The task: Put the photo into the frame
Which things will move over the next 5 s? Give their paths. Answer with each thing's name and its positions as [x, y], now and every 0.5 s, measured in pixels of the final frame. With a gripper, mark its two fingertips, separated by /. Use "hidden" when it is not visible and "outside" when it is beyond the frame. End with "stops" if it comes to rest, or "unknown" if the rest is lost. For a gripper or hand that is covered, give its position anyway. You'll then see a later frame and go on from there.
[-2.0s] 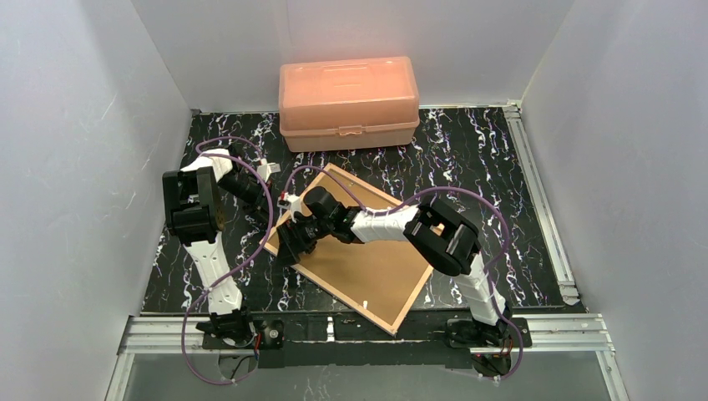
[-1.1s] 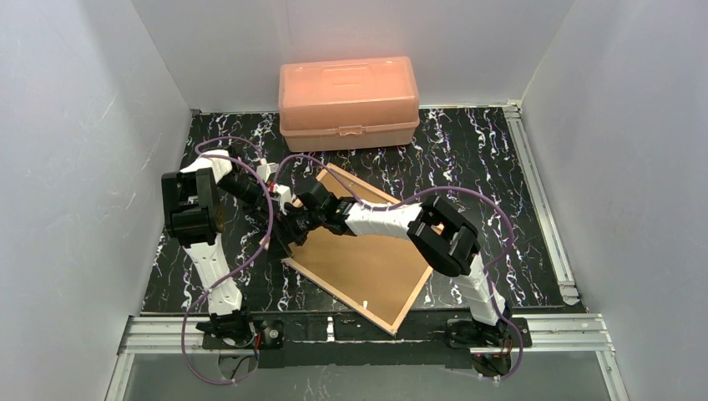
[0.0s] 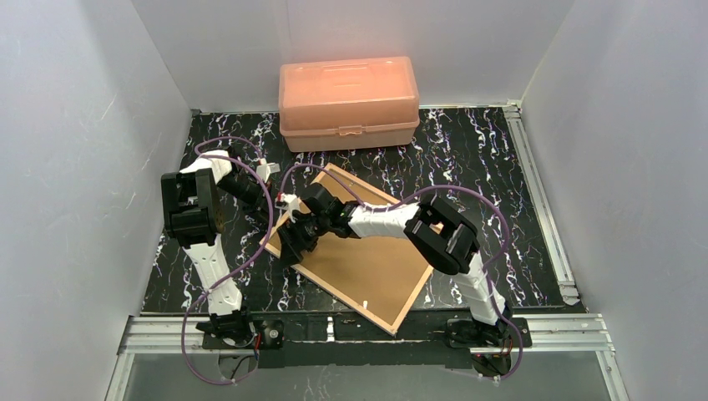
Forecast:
robot's left gripper: [275, 225]/[275, 225] [275, 228]/[275, 228] [278, 246]/[278, 246] [278, 237]/[279, 236] stops
robot's right gripper: [279, 267]/[290, 254] [280, 273]/[289, 260] [294, 205]/[311, 201] [285, 223]/[303, 221] [286, 231]/[304, 231] [280, 233]/[297, 234] [278, 233]/[295, 233] [280, 233]/[297, 232] [281, 231]/[299, 230] [279, 231]/[296, 231] [276, 231]/[293, 232]

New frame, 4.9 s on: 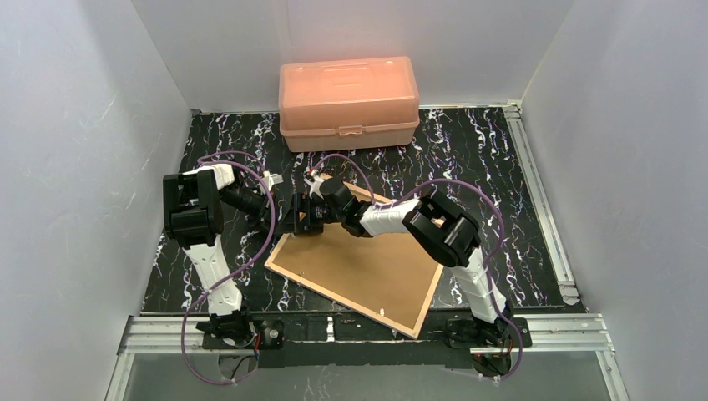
picture frame with photo: [364, 249] [364, 249] [364, 249] [364, 249] [364, 249] [364, 249] [364, 249] [363, 246] [361, 226] stops
robot's left gripper: [282, 236]/[282, 235] [282, 236]/[282, 235] [282, 236]/[282, 235] [278, 232]/[278, 232] [244, 213]/[260, 215] [221, 216]/[249, 222] [212, 210]/[244, 211] [213, 184]/[240, 179] [241, 186]/[263, 219] [262, 228]/[272, 267] [258, 223]/[267, 259]
robot's right gripper: [276, 231]/[293, 232] [276, 230]/[293, 232] [276, 231]/[292, 232] [280, 235]/[301, 228] [322, 295]/[338, 274] [329, 307]/[338, 290] [333, 299]/[336, 294] [334, 297]/[336, 293] [321, 242]/[323, 240] [316, 240]/[320, 235] [328, 276]/[335, 267]

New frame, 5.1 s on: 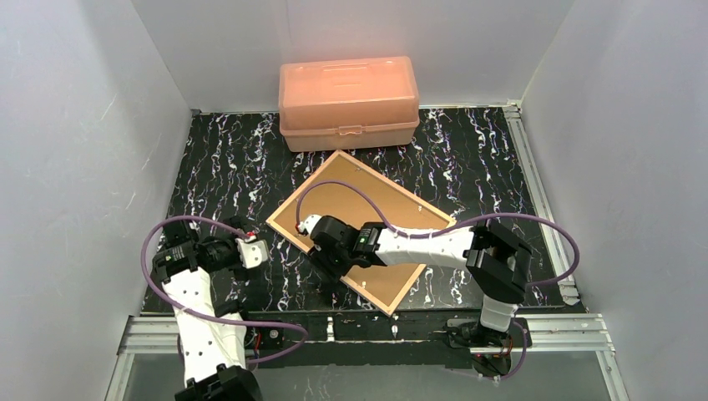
picture frame with photo: [362, 226] [362, 226] [362, 226] [359, 226] [354, 226] [350, 226] [343, 230] [335, 233] [326, 233] [320, 226] [331, 204]
robot's left gripper: [256, 222]/[266, 258] [262, 215]/[274, 248] [265, 215]/[275, 250] [282, 224]/[282, 253] [302, 224]/[296, 251] [301, 220]/[297, 233] [297, 217]/[296, 222] [287, 215]/[286, 221] [283, 219]/[283, 225] [271, 179]/[281, 214] [254, 159]/[280, 195]
robot's right gripper: [327, 275]/[335, 267] [330, 276]/[337, 267] [334, 269]/[334, 269] [328, 266]/[328, 266] [324, 264]/[324, 264] [323, 261]/[323, 261] [310, 253]/[332, 229] [313, 279]/[329, 245] [323, 256]/[326, 246] [313, 230]/[318, 221] [330, 177]/[337, 172]

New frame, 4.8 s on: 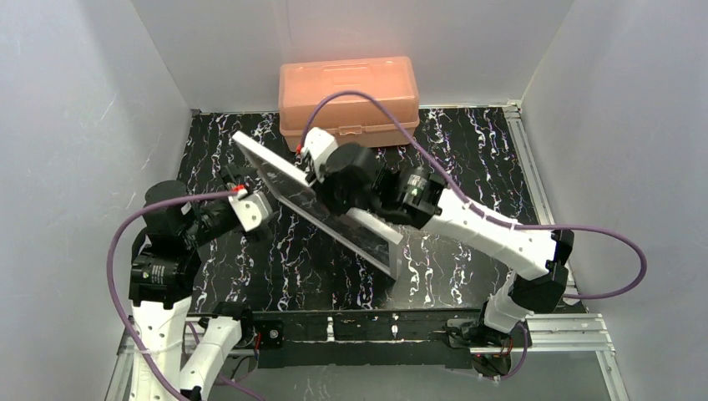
picture frame with photo: [324, 212] [338, 195] [345, 220] [343, 231] [347, 233] [351, 227] stops
robot's left gripper: [258, 168]/[280, 208] [253, 162]/[282, 189] [246, 184]/[276, 202] [244, 202]/[273, 219] [244, 205]/[272, 221] [244, 205]/[272, 222] [244, 207]/[272, 224] [227, 203]/[257, 207] [244, 214]/[270, 210] [245, 204]/[270, 201] [252, 201]/[280, 204]
robot's right gripper: [318, 197]/[325, 191] [345, 166]/[351, 163] [370, 188]/[376, 186] [381, 209]/[388, 209] [396, 221]/[404, 223] [401, 218]/[408, 221] [405, 219]/[424, 227] [432, 212]/[459, 223] [469, 200]/[498, 211] [477, 200]/[506, 209] [471, 197]/[500, 203]

